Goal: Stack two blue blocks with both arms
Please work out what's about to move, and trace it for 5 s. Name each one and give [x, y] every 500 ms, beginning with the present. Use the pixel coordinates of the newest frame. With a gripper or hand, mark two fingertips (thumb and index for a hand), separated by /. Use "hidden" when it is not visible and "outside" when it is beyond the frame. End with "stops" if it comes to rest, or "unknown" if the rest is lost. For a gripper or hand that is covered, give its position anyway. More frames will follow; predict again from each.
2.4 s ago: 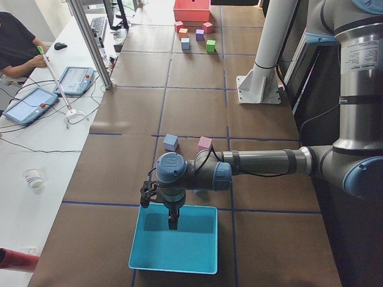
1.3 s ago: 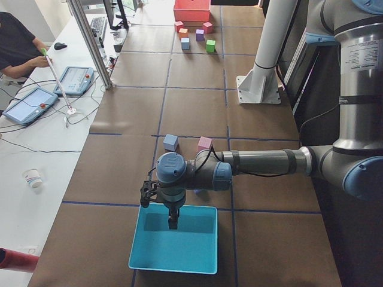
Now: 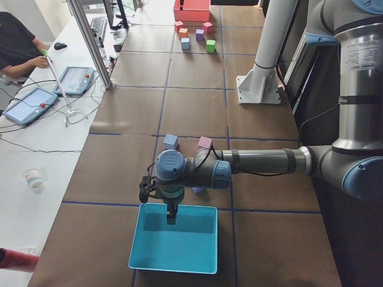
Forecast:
light blue block: [186, 44] [186, 44] [186, 44] [186, 44] [186, 44] [183, 44] [180, 45] [179, 52] [181, 71] [183, 78] [185, 85]
hand on the left: [47, 57]/[51, 61] [47, 58]/[51, 61] [47, 58]/[51, 61] [47, 58]/[51, 61] [47, 58]/[51, 61] [43, 54]/[47, 57] [38, 49]/[41, 52] [35, 45]/[38, 49] outside outside outside
hand on the right: [45, 49]/[47, 53] [45, 49]/[47, 53] [45, 49]/[47, 53] [45, 49]/[47, 53] [45, 49]/[47, 53] [45, 49]/[46, 53] [44, 49]/[45, 53] [33, 55]/[32, 59] [8, 68]/[2, 72] stops
robot's right gripper: [181, 11]/[182, 7] [183, 29]/[183, 24] [185, 38]/[184, 33] [186, 43]/[185, 37] [186, 47]/[185, 41] [185, 48]/[185, 43] [182, 45]/[181, 41] [179, 53]/[179, 49] [181, 78]/[181, 72] [185, 86]/[185, 80] [185, 90]/[185, 85]

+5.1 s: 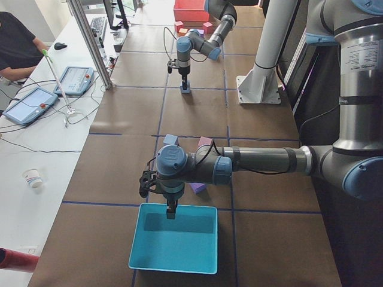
light blue block: [171, 142] [171, 142] [171, 142] [171, 142] [171, 142] [171, 142] [171, 142] [171, 142] [171, 142] [171, 139] [170, 132]
robot's left gripper: [173, 214]/[175, 192] [173, 214]/[175, 192] [170, 209]/[173, 187] [166, 173]/[174, 155] [170, 142]/[178, 128] [166, 138]/[174, 125] [167, 144]/[174, 132] [170, 148]/[176, 136] [170, 146]/[176, 135] [171, 149]/[177, 138] [173, 144]/[176, 137]
robot's right gripper: [185, 90]/[185, 85] [184, 91]/[184, 83] [180, 85]/[181, 76] [175, 66]/[176, 59] [173, 47]/[173, 40] [171, 34]/[171, 27] [170, 24]/[169, 18] [170, 17]/[168, 11] [169, 9]/[167, 3] [169, 5]/outside [170, 3]/outside

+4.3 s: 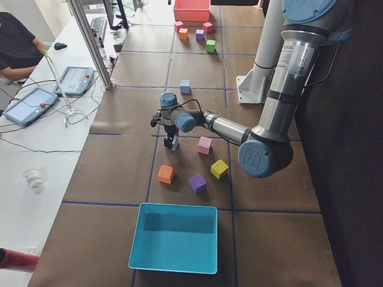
light blue block: [171, 142] [170, 135] [170, 126] [172, 108] [175, 89] [178, 71] [179, 73] [181, 75] [184, 78] stops
hand on the right: [8, 68]/[2, 72] [8, 68]/[2, 72] [8, 68]/[2, 72] [9, 68]/[2, 71] [9, 67]/[2, 71] [10, 66]/[2, 70] [11, 63]/[3, 68] stops
robot's left gripper: [171, 148]/[177, 137] [173, 147]/[177, 139] [171, 133]/[173, 126] [172, 102]/[173, 95] [178, 81]/[177, 75] [181, 75]/[180, 69] [183, 77]/[182, 71] [184, 79]/[184, 74] [187, 81]/[187, 75] [188, 83]/[188, 77] [188, 84]/[188, 78]
robot's right gripper: [169, 6]/outside [169, 4]/outside [173, 0]/outside outside outside [193, 3]/outside stops

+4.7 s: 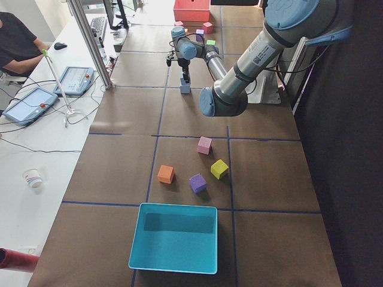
hand on the right: [12, 61]/[4, 66] [12, 61]/[4, 66] [12, 61]/[4, 66] [11, 62]/[4, 67] [10, 65]/[2, 69] [9, 67]/[2, 71] stops
robot's left gripper: [188, 83]/[188, 78] [187, 84]/[188, 78] [187, 84]/[187, 75] [185, 79]/[185, 70] [181, 85]/[184, 75] [169, 115]/[176, 102] [151, 175]/[159, 156] [162, 207]/[168, 186] [167, 213]/[171, 191] [170, 215]/[174, 193] [171, 216]/[174, 194]

